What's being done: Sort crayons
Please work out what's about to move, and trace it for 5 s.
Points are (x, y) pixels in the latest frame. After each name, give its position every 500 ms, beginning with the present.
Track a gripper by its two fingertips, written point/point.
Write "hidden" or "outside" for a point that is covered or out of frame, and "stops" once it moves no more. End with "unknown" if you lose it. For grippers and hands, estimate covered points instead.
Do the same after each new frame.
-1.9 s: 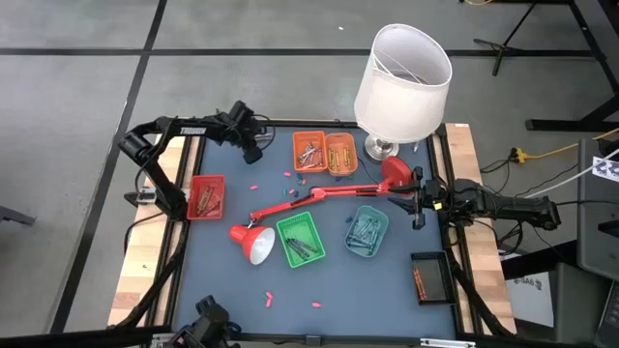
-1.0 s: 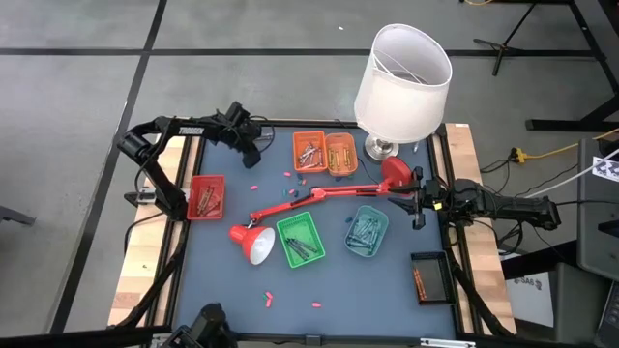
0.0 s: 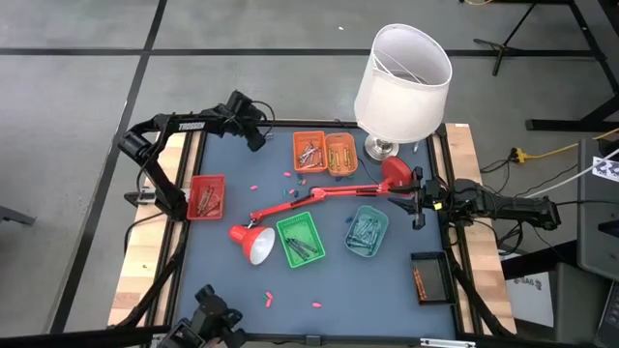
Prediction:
gray crayon: (264, 137) (262, 137) (262, 137) (273, 136) (284, 135) (299, 142) (309, 154) stops
robot's left gripper: (256, 128)/(260, 132) (257, 133)/(259, 137) (258, 136)/(260, 139) (258, 137)/(258, 138) (271, 129)/(271, 129) (299, 140)/(300, 141) (300, 129)/(302, 132) (265, 131)/(268, 133) (262, 139)/(264, 142) stops

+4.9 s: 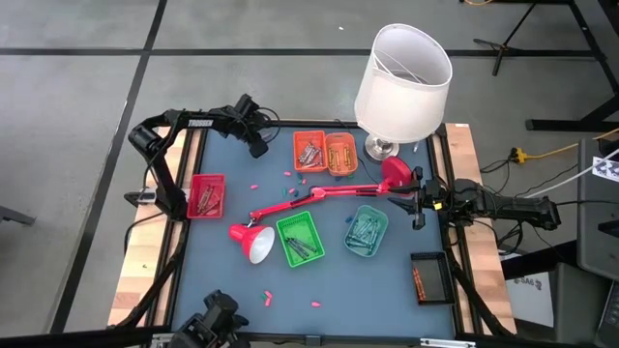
robot's left gripper: (260, 141)/(260, 141) (264, 143)/(264, 143) (247, 157)/(247, 157) (211, 177)/(211, 177) (207, 191)/(208, 191) (208, 194)/(211, 197) (258, 205)/(258, 205) (253, 207)/(253, 207) (241, 206)/(241, 206) (242, 206)/(242, 206) (245, 202)/(245, 202)

